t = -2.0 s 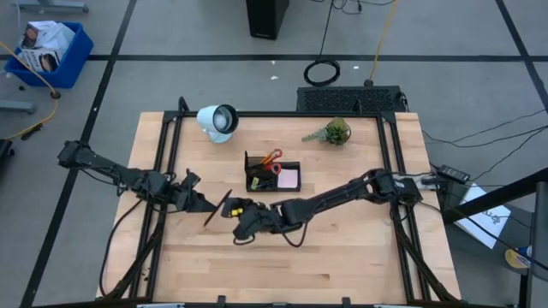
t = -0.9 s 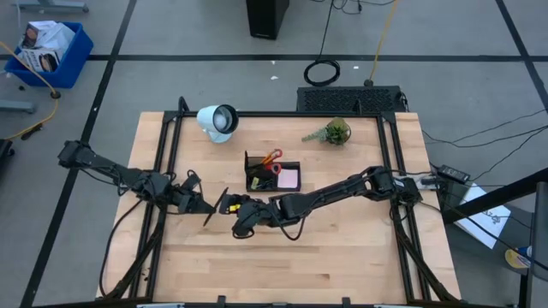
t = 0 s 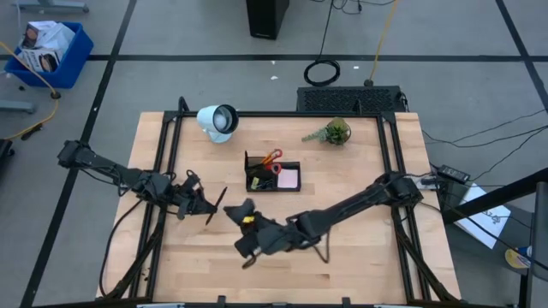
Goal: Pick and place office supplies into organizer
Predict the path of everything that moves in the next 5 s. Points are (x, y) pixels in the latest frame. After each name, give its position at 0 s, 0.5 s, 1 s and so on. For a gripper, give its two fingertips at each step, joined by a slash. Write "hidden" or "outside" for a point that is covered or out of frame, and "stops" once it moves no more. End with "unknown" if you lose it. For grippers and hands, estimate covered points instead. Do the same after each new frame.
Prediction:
black pen: (217, 206) (218, 198) (218, 197) (218, 195) (218, 194) (218, 192) (218, 191) (220, 191) (222, 192) (223, 190) (229, 185)
robot's left gripper: (217, 211)/(217, 212) (220, 203)/(219, 204) (219, 201)/(219, 203) (220, 200)/(219, 201) (220, 198)/(220, 199) (220, 197)/(220, 199) (220, 196)/(220, 198) (223, 195)/(223, 196) (224, 196)/(224, 198) (225, 195)/(224, 199) (224, 191)/(223, 198)
robot's right gripper: (228, 208)/(225, 205) (230, 242)/(230, 232) (246, 192)/(247, 185) (238, 192)/(241, 174) (226, 193)/(229, 174) (220, 188)/(224, 171) (218, 188)/(221, 171) (214, 189)/(216, 173) (215, 183)/(215, 180) (215, 183)/(215, 182) (219, 181)/(220, 179)

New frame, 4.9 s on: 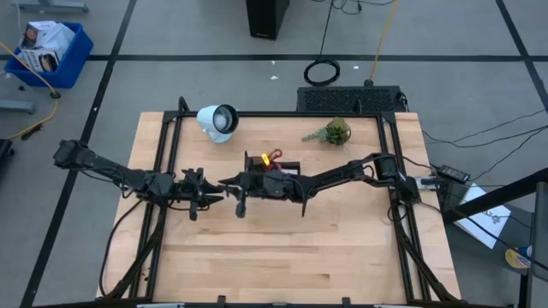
black pen: (227, 187) (237, 175) (245, 163) (252, 163) (258, 166) stops
robot's left gripper: (225, 191)/(224, 198) (222, 190)/(221, 197) (222, 191)/(221, 198) (222, 191)/(221, 198) (222, 189)/(221, 196) (220, 196)/(219, 204) (220, 196)/(218, 205) (213, 189)/(211, 198) stops
robot's right gripper: (218, 182)/(218, 180) (228, 169)/(229, 167) (238, 151)/(239, 149) (239, 151)/(243, 148) (232, 173)/(239, 162) (271, 203)/(275, 191) (313, 195)/(317, 183) (332, 196)/(334, 184) (341, 186)/(345, 175) (351, 190)/(354, 178) (358, 189)/(360, 176)

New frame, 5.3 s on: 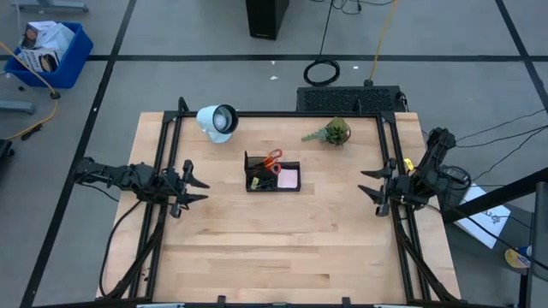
robot's left gripper: (210, 189)/(208, 198) (211, 184)/(209, 193) (211, 179)/(211, 187) stops
robot's right gripper: (358, 187)/(360, 175) (352, 180)/(356, 168) stops

